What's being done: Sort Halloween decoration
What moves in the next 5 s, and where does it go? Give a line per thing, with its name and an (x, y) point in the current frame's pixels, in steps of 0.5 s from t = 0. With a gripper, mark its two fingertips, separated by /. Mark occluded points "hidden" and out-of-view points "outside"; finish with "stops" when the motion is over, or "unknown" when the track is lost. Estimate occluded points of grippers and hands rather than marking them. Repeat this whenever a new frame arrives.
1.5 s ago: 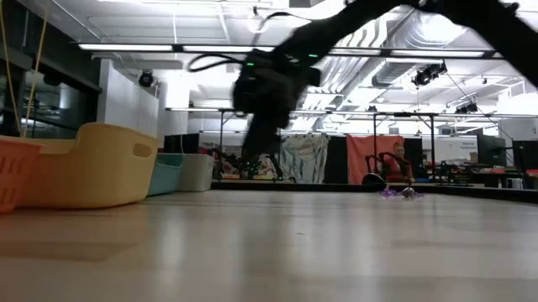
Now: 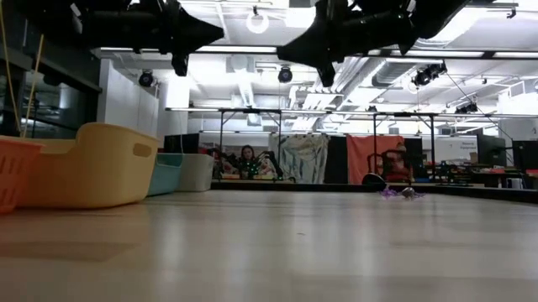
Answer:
robot's left gripper: (224, 33)/(224, 33) (224, 31)/(224, 31) (224, 36)/(224, 36) (224, 38)/(224, 38) (224, 38)/(224, 38) (224, 38)/(224, 38) (223, 42)/(223, 42) (223, 42)/(223, 42) (223, 43)/(223, 43) (223, 46)/(223, 46) (223, 40)/(223, 40)
robot's right gripper: (278, 55)/(278, 56) (278, 54)/(278, 55) (307, 68)/(307, 69) outside outside outside outside outside outside outside outside

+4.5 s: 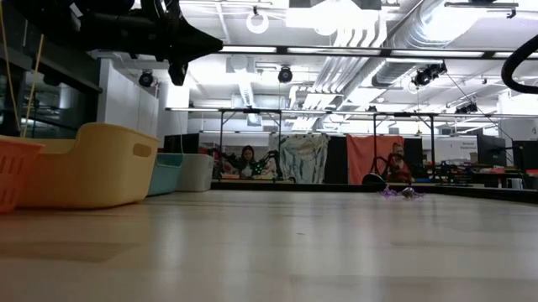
robot's left gripper: (223, 46)/(223, 46) (223, 40)/(223, 40) (221, 41)/(221, 41) (221, 7)/(221, 7) (222, 17)/(222, 17) (223, 21)/(223, 21) (223, 22)/(223, 22) (221, 0)/(221, 0) outside stops
robot's right gripper: outside outside outside (478, 92)/(478, 92) (298, 82)/(298, 82) (278, 47)/(278, 47) (278, 47)/(278, 47) (268, 66)/(268, 66) (186, 90)/(186, 90) (146, 114)/(146, 114) (144, 124)/(148, 129)

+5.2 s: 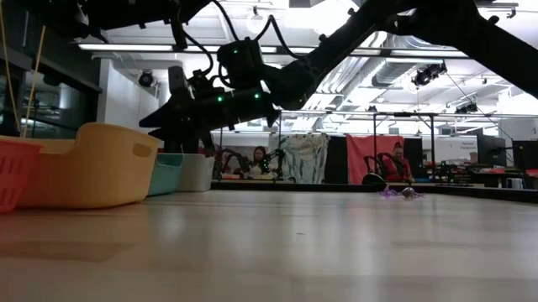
robot's left gripper: outside outside outside outside (212, 22)/(212, 22) (214, 37)/(214, 37) stops
robot's right gripper: (142, 122)/(149, 133) (192, 95)/(195, 107) (269, 99)/(267, 111) (305, 107)/(304, 121) (329, 67)/(334, 82) (326, 52)/(330, 64) (328, 58)/(333, 71) (330, 62)/(335, 77) (338, 90)/(347, 103) (393, 165)/(408, 165) (400, 191)/(415, 189)

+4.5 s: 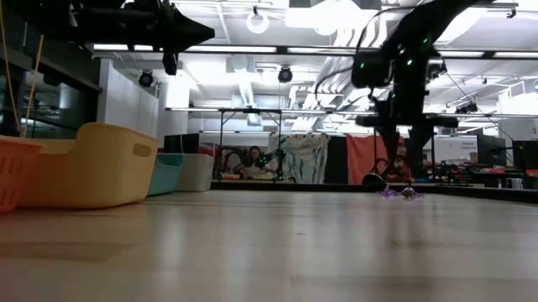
silver skull ornament: (408, 193) (408, 193) (408, 193) (406, 192) (385, 173) (321, 95) (288, 26) (273, 43) (233, 86) (203, 133) hidden
robot's left gripper: (215, 34)/(215, 34) (215, 34)/(215, 34) (215, 35)/(215, 35) (215, 35)/(215, 35) (213, 30)/(213, 30) (206, 7)/(206, 7) (207, 15)/(207, 15) (207, 14)/(207, 14) outside stops
robot's right gripper: (393, 165)/(408, 165) (400, 191)/(415, 189) (403, 196)/(418, 194) (403, 196)/(412, 196) (389, 182)/(394, 182) (309, 91)/(311, 96) (283, 24)/(283, 30) (282, 26)/(282, 31) (231, 85)/(234, 89) (195, 130)/(198, 134) (193, 141)/(203, 152)

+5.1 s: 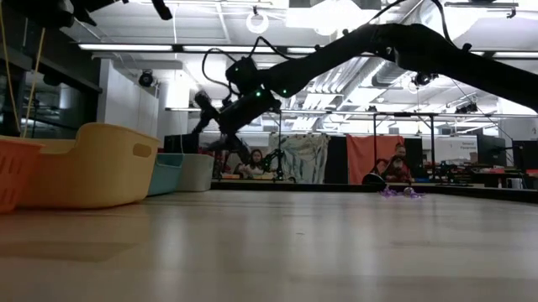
silver skull ornament: (409, 192) (409, 192) (409, 192) (409, 192) (409, 192) (411, 192) (397, 160) (371, 113) (339, 63) (307, 13) (266, 68)
robot's right gripper: (189, 135)/(200, 148) (253, 112)/(265, 116) (378, 149)/(396, 152) (402, 180)/(422, 180) (403, 194)/(421, 193) (408, 194)/(416, 194) (411, 168)/(417, 168) (329, 98)/(332, 102) (301, 10)/(300, 17) (301, 11)/(300, 17) (263, 90)/(265, 95)

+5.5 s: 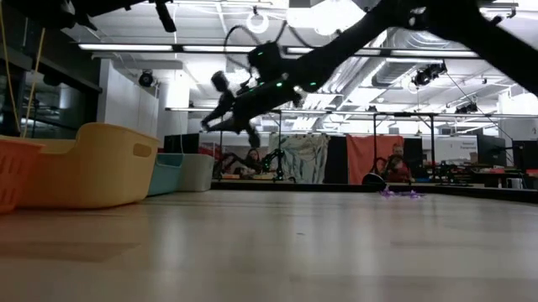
silver skull ornament: (208, 127) (196, 143) hidden hidden hidden hidden hidden hidden hidden hidden hidden
robot's right gripper: (203, 123)/(207, 128) (193, 136)/(200, 144) (206, 115)/(217, 127) (295, 141)/(308, 142) (389, 165)/(405, 166) (393, 182)/(395, 182) (388, 184)/(388, 184) (388, 190)/(388, 190) (389, 191)/(389, 191) (394, 192)/(394, 192) (390, 186)/(390, 186)

